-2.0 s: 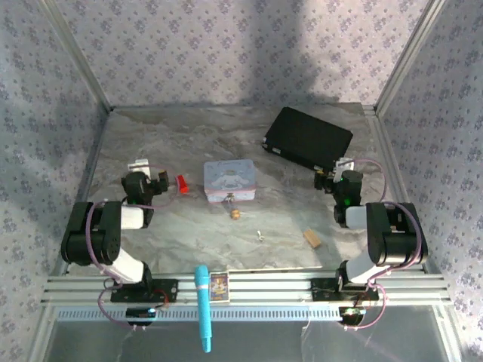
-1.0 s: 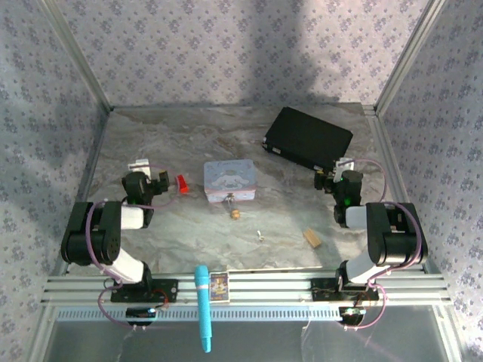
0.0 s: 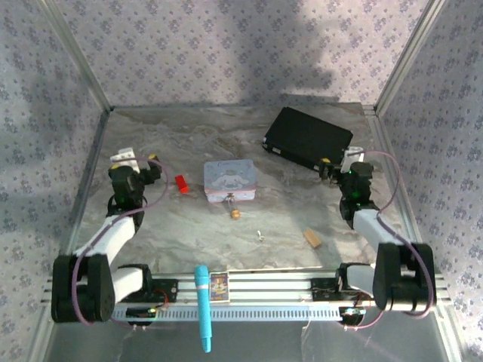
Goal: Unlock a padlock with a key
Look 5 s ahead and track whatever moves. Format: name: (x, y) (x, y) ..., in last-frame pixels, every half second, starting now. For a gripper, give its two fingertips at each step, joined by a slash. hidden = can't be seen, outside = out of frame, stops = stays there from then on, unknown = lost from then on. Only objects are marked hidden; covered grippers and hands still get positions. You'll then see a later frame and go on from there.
small silver key: (260, 236) (260, 236) (260, 236) hidden hidden hidden hidden (258, 218) (256, 217) (254, 213) (250, 199)
robot's left gripper: (124, 161)/(151, 154) (151, 174)/(166, 159) (196, 201)/(215, 188) (201, 212)/(220, 198) (203, 213)/(222, 200) (201, 211)/(219, 197) (203, 213)/(221, 199) (229, 207)/(244, 199) (249, 202)/(261, 199) (258, 205)/(259, 205) (249, 188)/(249, 188)
robot's right gripper: (329, 159)/(357, 161) (309, 166)/(334, 169) (277, 206)/(297, 205) (263, 230)/(277, 228) (256, 232)/(266, 231) (257, 237)/(264, 235) (261, 236)/(262, 236) (265, 227)/(265, 227) (257, 217)/(257, 217) (257, 214)/(257, 214) (258, 193)/(274, 194)

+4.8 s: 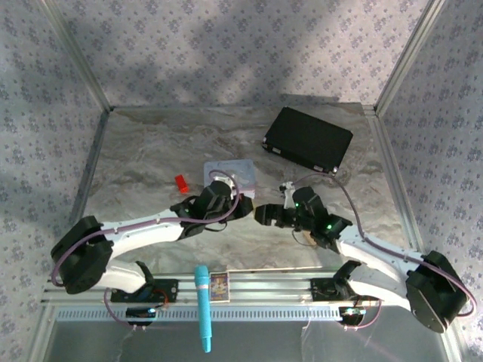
small silver key: (254, 208) (246, 184) (241, 174) (240, 175) (240, 177) (244, 177) (253, 184) (260, 192) (263, 196) (264, 199) (262, 204)
robot's left gripper: (256, 202)/(256, 202) (245, 174)/(246, 174) (241, 166)/(241, 166) (240, 166)/(240, 165) (239, 167)/(240, 167) (229, 171)/(240, 166) (223, 188)/(240, 183) (226, 208)/(240, 205) (229, 206)/(241, 203) (237, 210)/(245, 208) (240, 208)/(243, 207)
robot's right gripper: (255, 209)/(270, 209) (247, 170)/(257, 170) (241, 173)/(244, 171) (240, 172)/(242, 171) (243, 173)/(243, 173) (247, 175)/(247, 175) (262, 180)/(262, 180) (265, 193)/(265, 193) (269, 195)/(269, 195) (268, 197)/(268, 197) (266, 200)/(267, 200)

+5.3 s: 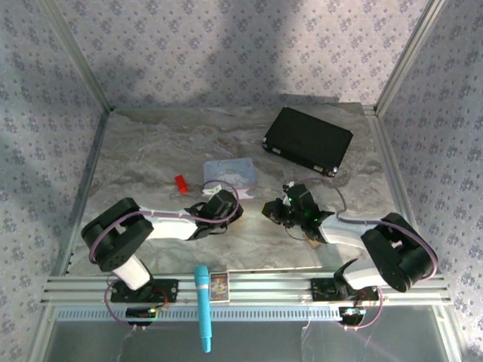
small silver key: (260, 208) (248, 210) (244, 210) (243, 210) (244, 212) (244, 210) (244, 209) (242, 207) (241, 204) stops
robot's right gripper: (262, 208)/(262, 208) (252, 210)/(252, 210) (249, 210)/(249, 210) (247, 210)/(247, 210) (248, 212)/(248, 213) (249, 210)/(250, 211) (248, 209)/(248, 209) (247, 207)/(247, 208) (245, 206)/(245, 206) stops

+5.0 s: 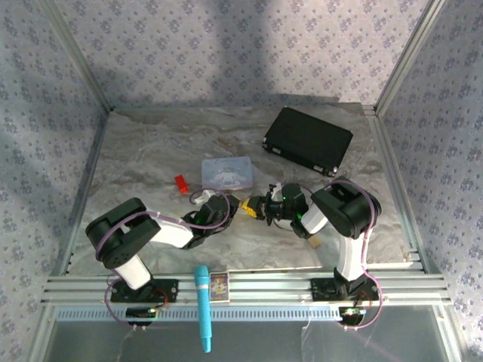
brass padlock: (236, 199) (236, 203) (237, 209) (238, 210) (239, 210) (238, 210) (239, 204) (240, 200) (240, 204) (236, 212) (230, 217)
small silver key: (241, 202) (242, 206) (242, 214) (243, 216) (243, 216) (242, 215) (243, 209) (246, 206) (245, 209) (241, 217) (234, 222)
robot's left gripper: (241, 200)/(242, 199) (242, 205)/(243, 203) (240, 207)/(241, 205) (241, 207)/(242, 206) (241, 208)/(243, 206) (241, 207)/(243, 206) (241, 206)/(242, 204) (244, 202)/(245, 200) (245, 202)/(246, 201) (239, 210)/(240, 208) (233, 213)/(235, 212)
robot's right gripper: (244, 202)/(244, 204) (251, 202)/(254, 207) (255, 201)/(279, 195) (253, 217)/(267, 204) (245, 218)/(252, 208) (242, 213)/(247, 206) (243, 210)/(245, 208) (247, 207)/(249, 205) (248, 207)/(254, 202) (250, 202)/(268, 193) (244, 181)/(266, 174)

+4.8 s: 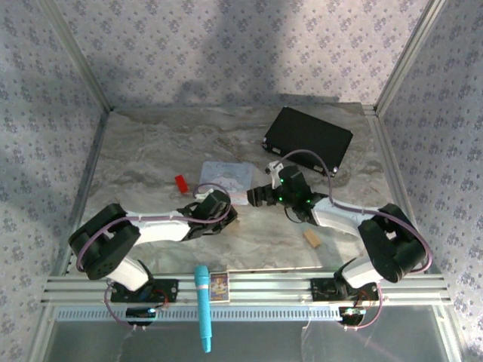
brass padlock: (233, 216) (225, 217) (219, 218) hidden hidden hidden hidden hidden hidden (220, 215) hidden
small silver key: (238, 221) (228, 223) (220, 224) hidden hidden hidden hidden hidden hidden (218, 222) hidden
robot's left gripper: (235, 212)/(237, 211) (227, 212)/(229, 211) (217, 210)/(220, 209) (218, 211)/(223, 211) (217, 217)/(224, 217) (219, 218)/(225, 219) (215, 215)/(237, 221) (200, 194)/(228, 193) (179, 189)/(205, 183) (176, 199)/(202, 193) (159, 201)/(183, 191)
robot's right gripper: (250, 189)/(272, 182) (239, 178)/(259, 173) (237, 177)/(255, 173) (237, 176)/(255, 173) (240, 174)/(257, 171) (240, 173)/(258, 171) (240, 173)/(261, 170) (253, 164)/(279, 160) (266, 159)/(296, 154) (253, 192)/(280, 187) (212, 209)/(232, 201)

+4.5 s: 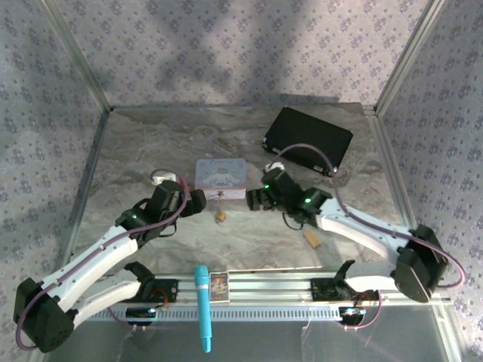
robot's left gripper: (176, 200)/(202, 193) (159, 202)/(183, 191) (162, 210)/(186, 200) (164, 211)/(187, 201) (165, 211)/(188, 200) (170, 208)/(193, 201) (200, 185)/(225, 199) (212, 186)/(227, 200) (214, 190)/(224, 200) stops
robot's right gripper: (252, 193)/(279, 188) (212, 209)/(232, 202) (214, 213)/(228, 207) (214, 214)/(230, 208) (215, 215)/(227, 211) (229, 215)/(238, 213) (236, 217)/(245, 214) (236, 214)/(244, 213) (236, 204)/(244, 204) (241, 196)/(249, 196) (242, 193)/(250, 194)

